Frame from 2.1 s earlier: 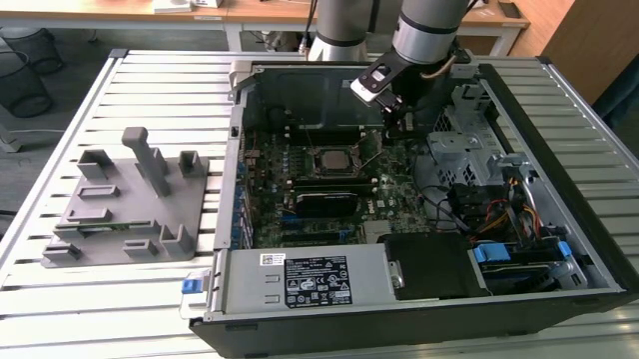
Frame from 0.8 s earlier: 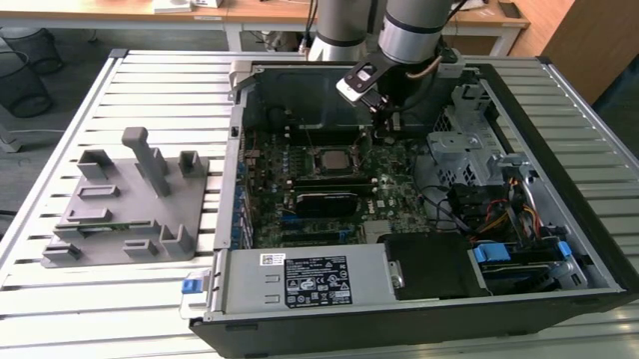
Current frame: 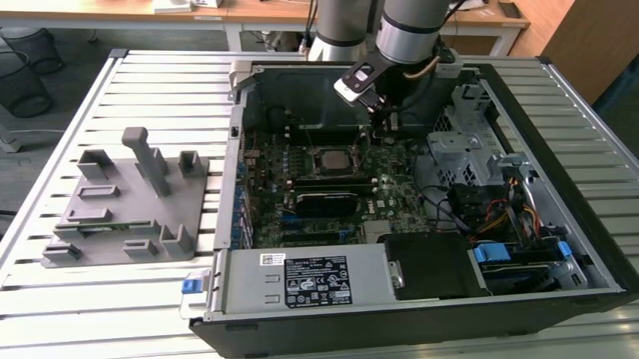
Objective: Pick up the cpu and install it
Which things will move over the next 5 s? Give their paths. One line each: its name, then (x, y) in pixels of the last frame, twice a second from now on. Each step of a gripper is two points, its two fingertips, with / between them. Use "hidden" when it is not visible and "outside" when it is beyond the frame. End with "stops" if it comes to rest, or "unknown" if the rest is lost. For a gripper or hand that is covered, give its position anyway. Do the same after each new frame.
metal CPU socket load plate: (359, 147) (357, 146) (355, 146) (353, 146) (341, 156) (335, 160) stops

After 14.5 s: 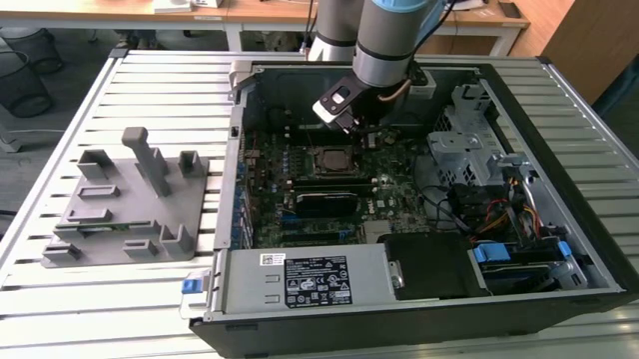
gripper: (354, 164)/(354, 163) (350, 164)/(350, 164) (344, 165)/(344, 164) (344, 162)/(344, 162) (342, 159)/(342, 159) stops

